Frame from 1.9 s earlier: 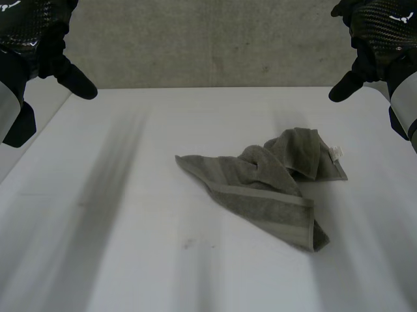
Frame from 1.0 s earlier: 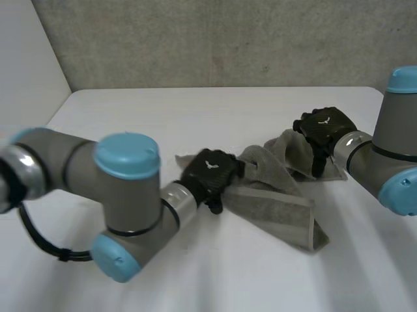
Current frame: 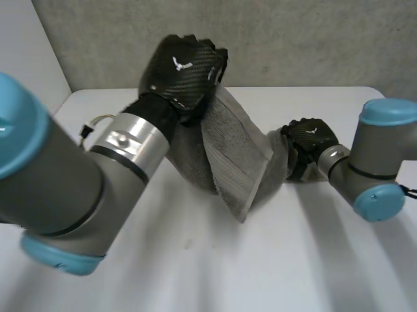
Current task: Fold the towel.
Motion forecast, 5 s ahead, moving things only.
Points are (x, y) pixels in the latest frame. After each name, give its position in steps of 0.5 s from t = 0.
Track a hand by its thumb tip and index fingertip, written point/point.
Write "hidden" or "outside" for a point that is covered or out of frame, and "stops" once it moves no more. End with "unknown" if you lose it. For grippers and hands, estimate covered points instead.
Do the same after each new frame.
gray towel: (231, 151) (194, 151) (173, 173) (178, 186) (179, 192) (179, 192) (179, 187) (200, 144) (208, 141) (210, 150) (213, 160)
left hand: (207, 101)/(222, 73) (123, 87)/(137, 67) (78, 156)/(90, 134) (100, 205)/(132, 164) (106, 240)/(148, 203) (102, 248)/(137, 223) (98, 217)/(128, 200) (26, 88)/(43, 71) (37, 92)/(50, 75) (74, 136)/(86, 118) (111, 180)/(122, 162)
right hand: (295, 175)/(285, 135) (316, 140)/(308, 121) (329, 132)/(318, 117) (316, 168)/(306, 153) (311, 185)/(300, 169) (312, 188)/(300, 171) (315, 173)/(304, 157) (390, 87)/(377, 66) (389, 101)/(373, 78) (363, 145)/(346, 120) (337, 189)/(318, 162)

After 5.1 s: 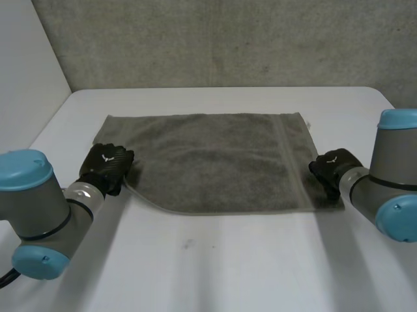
gray towel: (214, 162) (220, 158) (220, 160) (219, 161) (219, 161) (221, 169) (223, 174) (223, 175) (223, 174) stops
left hand: (119, 189)/(129, 170) (121, 147)/(130, 131) (122, 159)/(131, 144) (123, 169)/(132, 154) (123, 171)/(133, 155) (120, 213)/(137, 185) (118, 224)/(144, 187) (130, 203)/(169, 168) (137, 209)/(179, 188) (134, 199)/(167, 179) (125, 191)/(152, 174)
right hand: (332, 198)/(313, 170) (320, 213)/(302, 162) (329, 212)/(313, 174) (336, 209)/(322, 182) (333, 194)/(323, 174) (347, 198)/(335, 180) (359, 203)/(345, 184) (361, 204)/(347, 184) (359, 206)/(345, 187) (358, 208)/(343, 189) (357, 209)/(343, 190)

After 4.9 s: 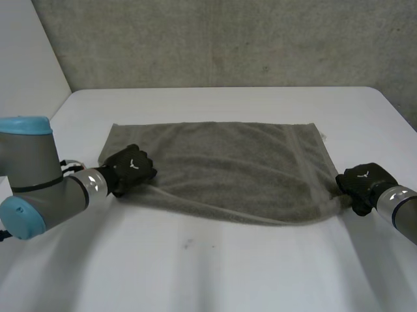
gray towel: (221, 172) (221, 172) (223, 195) (221, 206) (219, 193) (220, 184) (220, 185) (220, 185) (229, 189) (243, 194) (258, 200)
left hand: (126, 192)/(154, 174) (120, 189)/(145, 171) (72, 223)/(100, 196) (58, 222)/(84, 194) (92, 173)/(109, 154) (111, 149)/(126, 124) (105, 152)/(120, 101) (105, 164)/(119, 101) (108, 172)/(122, 108) (110, 174)/(124, 111) (111, 177)/(125, 114)
right hand: (357, 209)/(343, 190) (357, 210)/(343, 190) (387, 226)/(363, 202) (393, 218)/(367, 194) (364, 180)/(347, 158) (354, 147)/(342, 112) (361, 178)/(344, 130) (361, 207)/(345, 173) (324, 213)/(309, 188) (261, 224)/(242, 199) (199, 235)/(176, 209)

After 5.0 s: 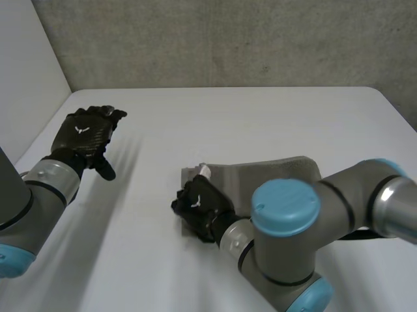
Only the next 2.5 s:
gray towel: (258, 200) (258, 200) (250, 202) (244, 203) (238, 203) (235, 203)
left hand: (111, 177)/(125, 114) (172, 182)/(196, 121) (157, 183)/(178, 116) (172, 201)/(189, 138) (188, 220)/(201, 160) (197, 231)/(208, 173)
right hand: (199, 235)/(176, 209) (310, 225)/(287, 172) (300, 192)/(278, 157) (286, 205)/(266, 165) (272, 218)/(253, 172) (263, 226)/(246, 177)

